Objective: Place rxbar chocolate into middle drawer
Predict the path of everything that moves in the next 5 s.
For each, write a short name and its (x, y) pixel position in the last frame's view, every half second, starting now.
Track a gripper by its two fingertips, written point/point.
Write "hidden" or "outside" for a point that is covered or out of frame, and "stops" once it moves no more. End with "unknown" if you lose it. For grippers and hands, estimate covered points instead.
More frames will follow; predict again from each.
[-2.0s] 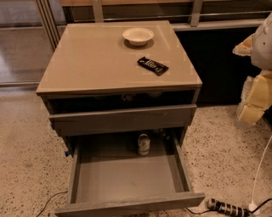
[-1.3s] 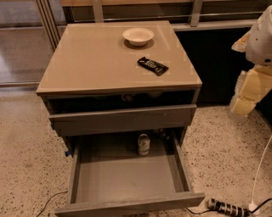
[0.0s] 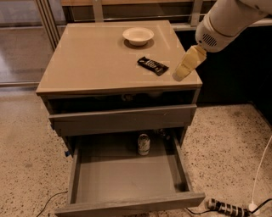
robot gripper with yellow fingers: (176, 79)/(200, 36) (177, 79)/(200, 36) (173, 74)/(196, 35) (164, 67)/(187, 33) (153, 61)/(174, 32) (147, 61)/(168, 33) (145, 64)/(165, 37) (142, 65)/(159, 40) (138, 66)/(154, 43) (136, 67)/(151, 44) (137, 67)/(151, 46)

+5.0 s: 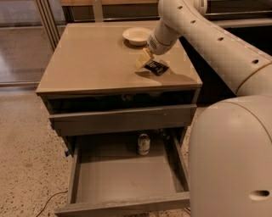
robot gripper with yellow fingers: (137, 67)/(151, 46) (138, 69)/(153, 47) (142, 68)/(156, 47) (144, 67)/(158, 47) (143, 67)/(157, 47) (140, 67)/(155, 48) (139, 69)/(154, 50) (140, 71)/(154, 52) (140, 73)/(154, 55) (142, 72)/(154, 57) (146, 70)/(153, 60)

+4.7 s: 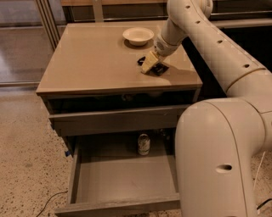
black rxbar chocolate bar: (153, 66) (155, 65) (155, 65) (155, 65) (157, 57) (166, 47) (176, 46) (184, 51) (181, 53) (177, 55) (176, 64)
robot gripper with yellow fingers: (143, 72)/(153, 58) (147, 69)/(153, 61) (148, 68)/(153, 61) (148, 68)/(153, 61) (150, 58)/(155, 52) (159, 49)/(164, 42) (169, 49)/(174, 41) (177, 54)/(181, 45) (175, 57)/(178, 47) (171, 58)/(173, 49) (170, 68)/(172, 58)

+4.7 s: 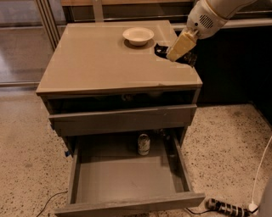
black rxbar chocolate bar: (176, 55) (176, 68) (177, 81) (177, 90) (174, 104) (169, 124) (160, 142) (153, 152) (150, 152) (146, 150) (139, 146)
robot gripper with yellow fingers: (170, 59)/(171, 49) (171, 73)/(172, 62) (172, 87)/(174, 75) (172, 96)/(174, 84) (169, 109)/(171, 96) (165, 129)/(166, 114) (157, 147)/(157, 131) (150, 157)/(150, 141) (148, 158)/(148, 141) (144, 157)/(144, 139) (138, 153)/(137, 136)

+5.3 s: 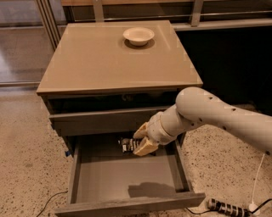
black rxbar chocolate bar: (137, 147) (138, 152) (138, 157) (138, 165) (139, 175) (137, 180) (136, 182) (134, 183) (132, 182) (130, 180) (130, 180)
robot gripper with yellow fingers: (135, 153)/(134, 137) (136, 158)/(135, 144) (137, 163)/(135, 150) (137, 171)/(136, 156) (138, 181)/(138, 165) (136, 186)/(136, 170) (134, 189)/(134, 173) (132, 189)/(132, 174) (130, 189)/(130, 173) (129, 186)/(129, 171) (129, 186)/(128, 170)

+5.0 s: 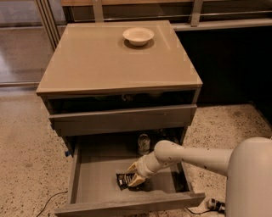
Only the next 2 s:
robot gripper with yellow fingers: (129, 186)/(128, 170) (130, 186)/(129, 171) (130, 186)/(129, 171) (130, 187)/(129, 170) (130, 189)/(130, 165)

